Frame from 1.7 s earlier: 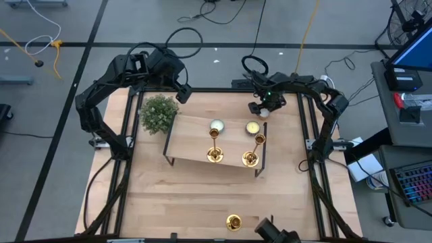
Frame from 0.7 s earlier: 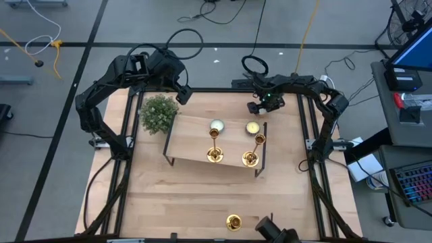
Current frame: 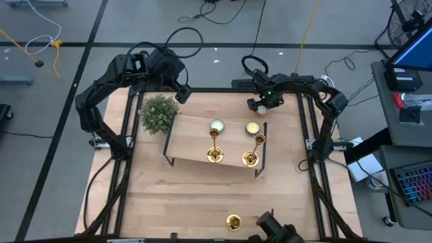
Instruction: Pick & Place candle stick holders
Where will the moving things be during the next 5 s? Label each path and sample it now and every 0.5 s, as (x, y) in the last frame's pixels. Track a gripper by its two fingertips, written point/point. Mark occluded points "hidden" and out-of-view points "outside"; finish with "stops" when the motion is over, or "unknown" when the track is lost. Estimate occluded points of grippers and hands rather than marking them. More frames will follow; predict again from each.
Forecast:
white candle in copper tin: (262, 111) (261, 107) (259, 104) (255, 97) (247, 86) (239, 90) (228, 88) (218, 80) (209, 82) (202, 91) (203, 93)
robot's left gripper: (179, 76)/(192, 89) (179, 76)/(192, 89) (179, 76)/(192, 89) (178, 76)/(192, 89) (171, 75)/(186, 86) (160, 73)/(175, 79) (173, 95)/(180, 94) (184, 87)/(179, 77) (185, 98)/(174, 85) (195, 106)/(185, 91) (201, 99)/(189, 87)
robot's right gripper: (254, 110)/(267, 108) (254, 111)/(267, 109) (255, 110)/(265, 108) (248, 94)/(258, 92) (239, 85)/(249, 82) (230, 91)/(239, 87) (219, 90)/(229, 86) (210, 80)/(218, 76) (202, 79)/(209, 74) (196, 94)/(201, 86) (197, 96)/(203, 88)

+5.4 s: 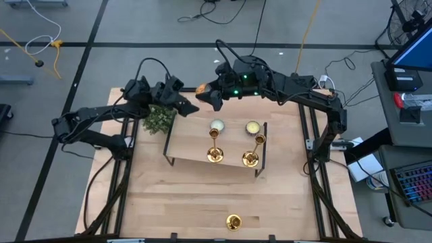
robot's left gripper: (198, 110)/(186, 101) (196, 118)/(182, 111) (198, 105)/(183, 110) (191, 87)/(183, 98) (193, 91)/(190, 108) (192, 90)/(192, 109) (193, 96)/(192, 112) (192, 85)/(197, 105) (193, 82)/(200, 103) (203, 87)/(206, 109) (204, 85)/(208, 107)

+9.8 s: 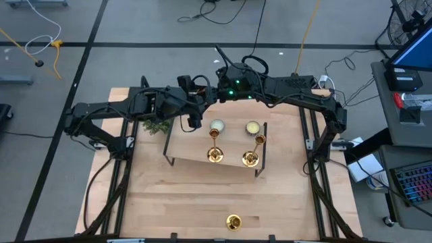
white candle in copper tin: hidden hidden (204, 99) (204, 100) (204, 100) (204, 102) (201, 104) (195, 108) (190, 108) (190, 109) (190, 113)
robot's left gripper: (206, 86)/(210, 103) (206, 86)/(209, 103) (204, 88)/(208, 103) (203, 89)/(207, 104) (203, 88)/(206, 104) (201, 91)/(204, 106) (199, 96)/(203, 111) (195, 100)/(200, 115) (190, 99)/(196, 111) (188, 99)/(197, 108) (186, 106)/(197, 112)
robot's right gripper: (196, 96)/(204, 94) (196, 96)/(204, 94) (196, 96)/(204, 94) (196, 97)/(205, 95) (196, 96)/(204, 94) (195, 95)/(204, 94) (195, 96)/(204, 94) (206, 88)/(216, 85) (241, 69)/(252, 65) (252, 83)/(265, 77) (254, 97)/(265, 88)

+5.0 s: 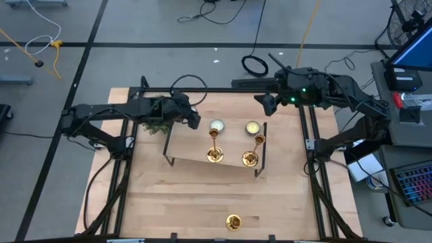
robot's left gripper: (187, 106)/(197, 113) (190, 112)/(201, 117) (183, 114)/(195, 118) (183, 116)/(195, 120) stops

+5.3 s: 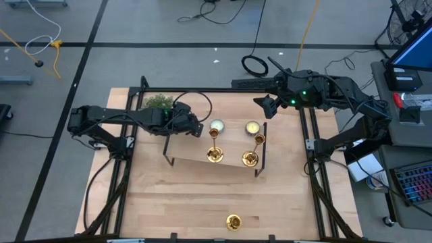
robot's left gripper: (184, 116)/(197, 122) (183, 114)/(197, 119) (177, 103)/(191, 107) (178, 100)/(190, 104) (177, 119)/(184, 127) (171, 147)/(174, 160) (169, 152)/(171, 166) (168, 155)/(169, 169) (168, 155)/(169, 169) (168, 154)/(169, 168) (168, 150)/(171, 164)
robot's right gripper: (254, 100)/(264, 91) (254, 100)/(264, 91) (254, 100)/(264, 91) (254, 101)/(264, 92) (251, 95)/(259, 86) (259, 100)/(250, 89) (304, 201)/(274, 173) outside/(274, 241) outside outside (248, 239)/(248, 227)

